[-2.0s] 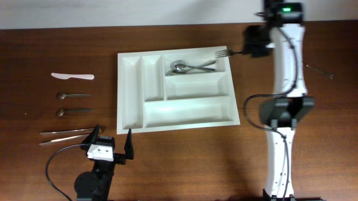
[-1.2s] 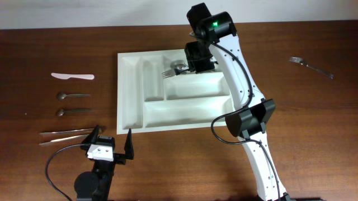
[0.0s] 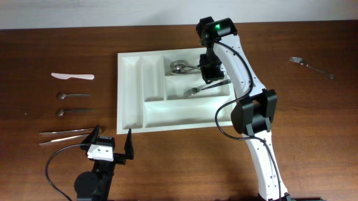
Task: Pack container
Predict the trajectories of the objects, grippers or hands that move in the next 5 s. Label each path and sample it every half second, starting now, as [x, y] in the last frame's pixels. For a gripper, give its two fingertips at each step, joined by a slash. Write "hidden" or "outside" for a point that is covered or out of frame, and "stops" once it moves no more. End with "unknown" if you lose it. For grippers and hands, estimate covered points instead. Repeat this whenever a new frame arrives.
silver fork: [207, 88] [207, 88] [207, 88] [207, 88] [207, 88] [207, 88] [207, 88] [207, 88] [204, 88] [199, 90] [195, 91]
robot's right gripper: [207, 81]/[208, 83] [211, 74]/[214, 83] [238, 68]/[241, 77] [240, 65]/[253, 77] [236, 74]/[261, 74] [234, 74]/[259, 71] [233, 76]/[259, 71] [233, 80]/[258, 75] [232, 81]/[256, 76] [230, 82]/[254, 77] [227, 79]/[251, 75]

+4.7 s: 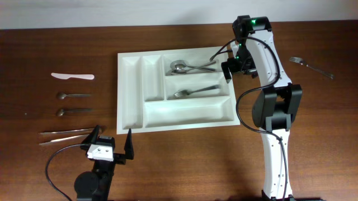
robot's right gripper: [228, 82]/[252, 77] [230, 74]/[255, 72] [277, 59]/[296, 75] [312, 47]/[312, 71] [325, 53]/[314, 74] [321, 52]/[319, 75] [323, 57]/[320, 80] [328, 49]/[322, 72] [326, 52]/[318, 74] [319, 65]/[315, 87] [320, 63]/[316, 85]

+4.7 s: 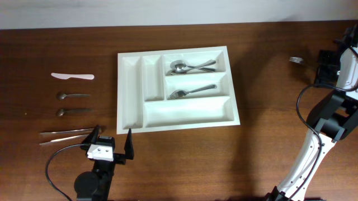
robot's right gripper: [319, 64]/[316, 86] [320, 63]/[316, 85] [318, 68]/[312, 88] [320, 66]/[313, 87] [323, 70]/[315, 89] [326, 73]/[317, 92] [325, 70]/[320, 91] [341, 36]/[349, 60] [326, 32]/[346, 44] [332, 33]/[332, 33] [324, 48]/[324, 48]

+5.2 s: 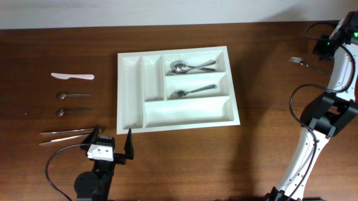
silver fork: [312, 68] [312, 68] [312, 68] [311, 68] [309, 72] [305, 79] [302, 84] stops
robot's right gripper: [322, 51]/[322, 51] [315, 61]/[315, 61] [315, 61]/[315, 61] [314, 64]/[314, 64] [312, 69]/[312, 69] [307, 82]/[307, 82] [309, 78]/[309, 78] [321, 59]/[326, 60] [303, 55]/[317, 60] [303, 31]/[310, 57] [331, 51]/[326, 76]

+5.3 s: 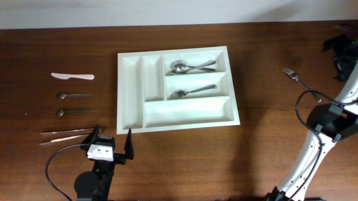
silver fork: [302, 84] [302, 84] [302, 84] [302, 84] [302, 84] [302, 84] [302, 84] [302, 84] [301, 86] [298, 82] [283, 69]
robot's right gripper: [322, 52]/[334, 75] [304, 56]/[332, 59] [301, 84]/[323, 74] [302, 87]/[321, 74] [298, 90]/[316, 78] [295, 95]/[312, 84] [294, 97]/[311, 85] [297, 94]/[307, 87] [300, 91]/[303, 89] [302, 88]/[302, 88] [288, 67]/[289, 67]

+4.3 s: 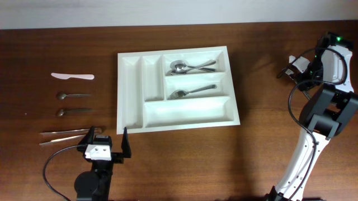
silver fork: [300, 87] [293, 75] [257, 57] [218, 48] [198, 54] [195, 55] [191, 51] [197, 57] [198, 63] [198, 76] [200, 80]
robot's right gripper: [302, 89]/[302, 89] [296, 80]/[296, 80] [261, 49]/[261, 49] [214, 52]/[214, 52] [197, 58]/[197, 58] [192, 59]/[193, 59] [190, 53]/[190, 53] [198, 57]/[198, 58] [197, 66]/[197, 66] [197, 79]/[197, 79] [199, 81]/[199, 82]

